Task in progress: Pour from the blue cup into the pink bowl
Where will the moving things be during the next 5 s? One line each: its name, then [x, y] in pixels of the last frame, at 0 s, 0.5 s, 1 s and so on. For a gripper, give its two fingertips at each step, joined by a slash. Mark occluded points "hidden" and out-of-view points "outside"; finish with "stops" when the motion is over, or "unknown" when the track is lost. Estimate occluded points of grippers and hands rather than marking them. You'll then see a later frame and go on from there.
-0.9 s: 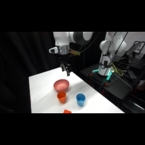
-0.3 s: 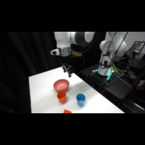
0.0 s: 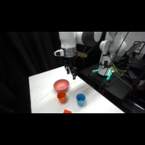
blue cup: [81, 99] [81, 99] [81, 99] [81, 99] [80, 99] [79, 98] [79, 97] [74, 87] [65, 75] [61, 70] [62, 71]
robot gripper: [68, 73]/[74, 79] [75, 80]/[83, 87] [79, 88]/[88, 96] [81, 94]/[89, 102] [81, 96]/[87, 103] [81, 97]/[84, 101] [80, 99]/[82, 100] [76, 88]/[76, 89] [66, 76]/[67, 77] [63, 70]/[63, 71] [63, 70]/[64, 70]

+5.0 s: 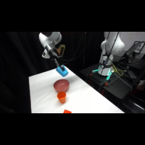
blue cup: [62, 71] [61, 72] [59, 72] [59, 72] [61, 72] [62, 73] [66, 80] [69, 88] [72, 91] [73, 92] [74, 93]
robot gripper: [63, 70]/[64, 70] [62, 70]/[63, 70] [60, 70]/[61, 69] [61, 71]/[61, 71] [62, 72]/[63, 73] [64, 74]/[64, 75] [67, 82]/[68, 83] [71, 90]/[71, 91] [73, 93]/[74, 94] [74, 94]/[75, 96] [75, 93]/[77, 97]

